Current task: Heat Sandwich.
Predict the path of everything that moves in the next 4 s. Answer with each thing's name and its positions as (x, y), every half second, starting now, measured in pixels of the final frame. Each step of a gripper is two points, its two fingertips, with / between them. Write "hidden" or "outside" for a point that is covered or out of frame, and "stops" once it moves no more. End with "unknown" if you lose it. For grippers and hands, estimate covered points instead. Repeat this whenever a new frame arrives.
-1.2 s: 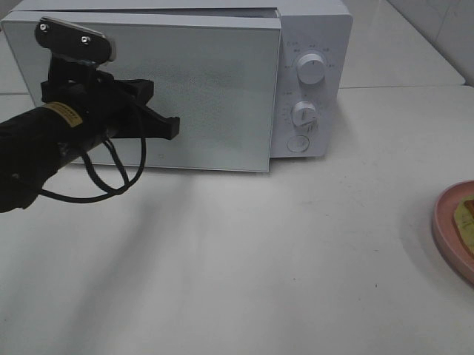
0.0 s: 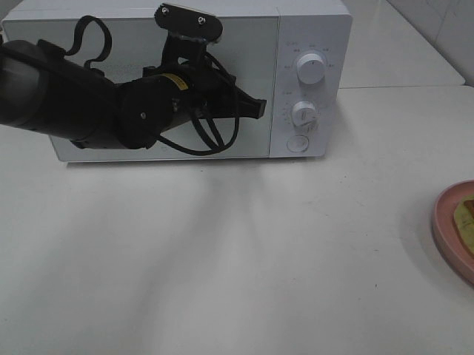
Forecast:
black robot gripper: (262, 112)/(264, 105) (236, 95)/(237, 87) (220, 194)/(225, 185) outside outside outside outside outside outside

